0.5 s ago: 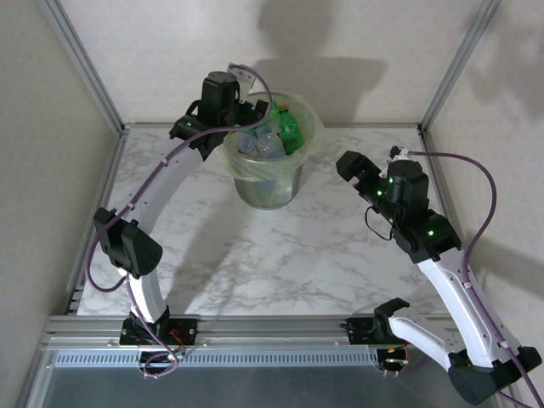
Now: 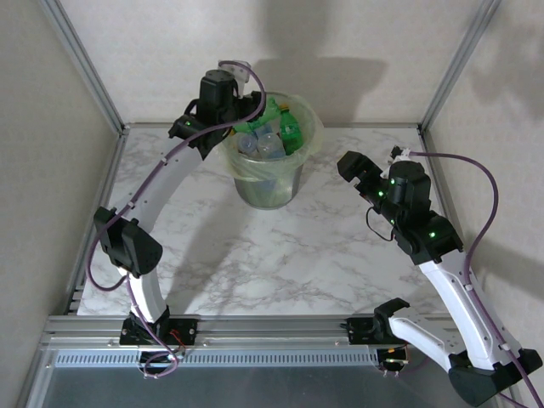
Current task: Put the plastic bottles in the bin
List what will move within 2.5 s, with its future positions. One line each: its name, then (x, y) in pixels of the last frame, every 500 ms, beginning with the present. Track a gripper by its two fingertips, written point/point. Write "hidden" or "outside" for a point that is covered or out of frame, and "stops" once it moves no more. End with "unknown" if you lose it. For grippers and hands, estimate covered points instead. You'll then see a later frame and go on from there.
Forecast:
robot's left gripper: (236, 91)/(260, 95) (177, 100)/(213, 90) (131, 207)/(160, 192) (142, 200)/(171, 187) stops
robot's right gripper: (344, 158)/(364, 175) (358, 159)/(387, 175) (388, 206)/(417, 223) (394, 208)/(420, 224) (371, 193)/(400, 199) (369, 192)/(398, 198)

